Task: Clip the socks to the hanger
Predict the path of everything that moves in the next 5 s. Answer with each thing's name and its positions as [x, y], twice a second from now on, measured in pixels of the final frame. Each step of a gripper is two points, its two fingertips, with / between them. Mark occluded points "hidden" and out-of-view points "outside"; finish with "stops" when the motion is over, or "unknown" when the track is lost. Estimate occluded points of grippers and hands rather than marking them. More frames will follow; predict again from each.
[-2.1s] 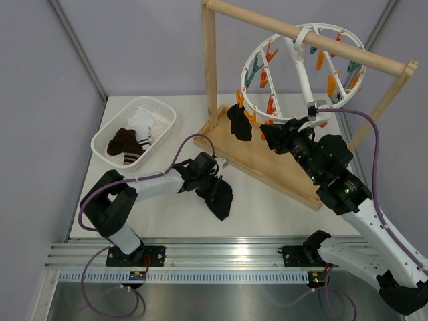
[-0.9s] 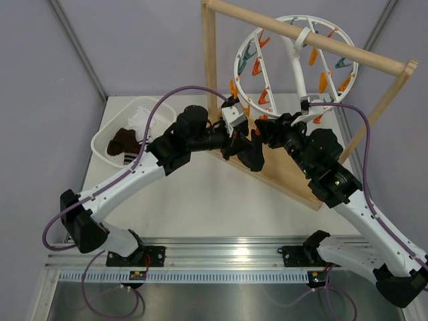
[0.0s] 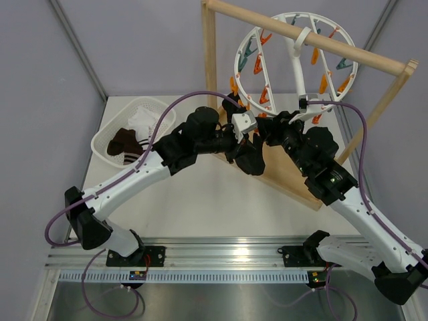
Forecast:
black sock: [251, 156] [249, 155] [247, 155] [247, 154] [248, 152] [219, 179] [206, 193] [204, 195] stops
black sock: [235, 112] [235, 112] [235, 111] [235, 111] [235, 112] [242, 121] [247, 125] [250, 126] [250, 126] [245, 122] [247, 126]
round white clip hanger: [296, 65] [296, 65] [296, 65] [296, 65] [298, 64] [304, 69] [306, 71] stops
robot's left gripper: [255, 149]/[255, 149] [255, 147]/[255, 148] [255, 147]/[255, 147] [255, 146]/[255, 146] [257, 143]/[257, 143] [226, 170]/[226, 170] [198, 188]/[214, 192] [204, 148]/[226, 151] [221, 119]/[241, 122] [239, 97]/[254, 93] [246, 104]/[258, 99]
robot's right gripper: [256, 119]/[262, 118] [255, 118]/[261, 118] [255, 118]/[260, 118] [256, 118]/[262, 117] [257, 118]/[263, 118] [262, 124]/[268, 123] [267, 128]/[274, 127] stops

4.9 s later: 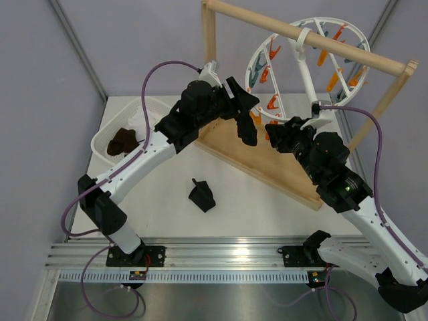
black sock: [246, 126] [249, 125] [245, 123] [244, 125] [246, 127] [244, 126] [245, 124] [248, 122] [244, 118] stops
robot's left gripper: [244, 104]/[258, 99] [251, 100]/[259, 97] [252, 99]/[257, 97] [251, 98]/[256, 95] [240, 97]/[255, 92] [214, 114]/[234, 118] [229, 141]/[248, 154] [255, 136]/[273, 153] [263, 126]/[277, 138] [265, 119]/[278, 129] [271, 121]/[277, 126]
robot's right gripper: [267, 126]/[273, 126] [268, 126]/[274, 127] [266, 133]/[276, 133] [268, 135]/[283, 136] [271, 137]/[287, 137] [264, 134]/[281, 133] [254, 131]/[270, 129] [269, 128]/[284, 124] [271, 129]/[287, 124] [274, 128]/[291, 123] [274, 128]/[291, 123]

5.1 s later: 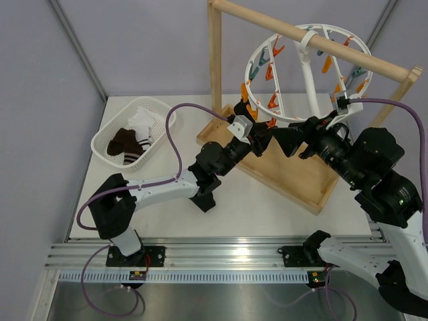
black sock: [245, 118] [246, 120] [246, 119] [243, 117] [243, 118] [243, 118] [243, 117] [241, 117] [237, 120] [239, 119] [234, 120]
round white clip hanger: [308, 73] [308, 73] [308, 73] [308, 73] [308, 73] [308, 73] [306, 76] [303, 78] [301, 76] [296, 74] [293, 72]
robot's left gripper: [272, 122]/[277, 126] [268, 126]/[271, 130] [262, 127]/[279, 146] [264, 119]/[283, 136] [265, 113]/[281, 127] [269, 116]/[281, 128] [273, 119]/[278, 124] [266, 124]/[269, 127] [267, 132]/[270, 135] stops
robot's right gripper: [272, 128]/[289, 124] [263, 131]/[281, 126] [269, 129]/[287, 125] [275, 131]/[293, 126] [273, 131]/[291, 126] [274, 132]/[291, 126] [273, 132]/[291, 126] [266, 130]/[284, 125] [260, 127]/[277, 123] stops

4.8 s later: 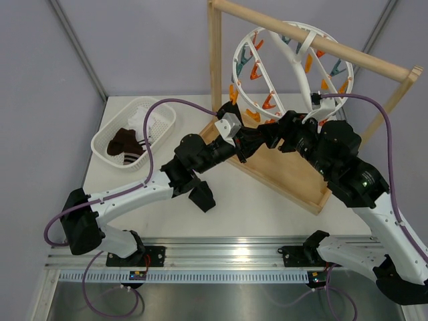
black sock: [231, 120] [239, 121] [238, 122] [242, 124] [245, 125] [244, 127] [246, 131] [245, 126] [242, 119] [240, 113] [239, 110]
round white clip hanger: [293, 72] [294, 73] [299, 74] [304, 75] [308, 75] [309, 75] [304, 76] [305, 74] [307, 71] [302, 65] [299, 61]
robot's left gripper: [268, 133]/[270, 137] [269, 134]/[271, 137] [273, 135]/[275, 138] [273, 135]/[276, 138] [273, 135]/[276, 139] [261, 144]/[274, 163] [243, 126]/[261, 137] [247, 118]/[264, 127] [244, 111]/[260, 117] [206, 130]/[229, 133] [180, 177]/[201, 177]
robot's right gripper: [259, 125]/[274, 125] [262, 124]/[275, 125] [265, 121]/[277, 123] [267, 120]/[277, 122] [269, 120]/[276, 122] [278, 118]/[284, 120] [285, 121]/[290, 124] [283, 122]/[287, 125] [269, 119]/[274, 122] [263, 117]/[267, 120] [260, 115]/[264, 118]

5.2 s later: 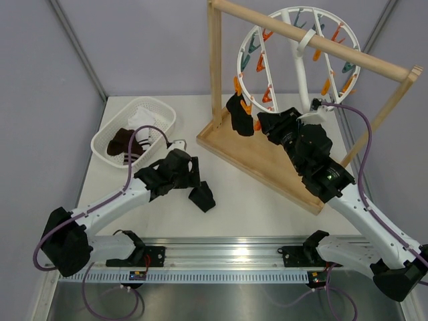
black sock: [203, 196] [203, 196] [205, 199] [204, 200] [204, 202] [204, 202] [204, 202] [205, 201] [216, 177] [239, 162] [247, 157]
black sock: [241, 115] [241, 114] [241, 118] [241, 118] [241, 118] [241, 118] [241, 118] [244, 118] [243, 118] [240, 116] [230, 112]
round white clip hanger: [299, 60] [302, 64] [302, 65] [302, 65] [303, 66] [304, 66] [304, 66] [304, 66] [304, 66] [300, 66] [290, 66]
robot's left gripper: [178, 180]/[199, 179] [197, 187]/[206, 186] [200, 195]/[201, 194] [189, 198]/[201, 197] [187, 200]/[198, 197] [190, 198]/[199, 196] [190, 200]/[197, 198] [193, 199]/[195, 198] [209, 170]/[209, 170] [240, 152]/[240, 152] [248, 146]/[248, 146]

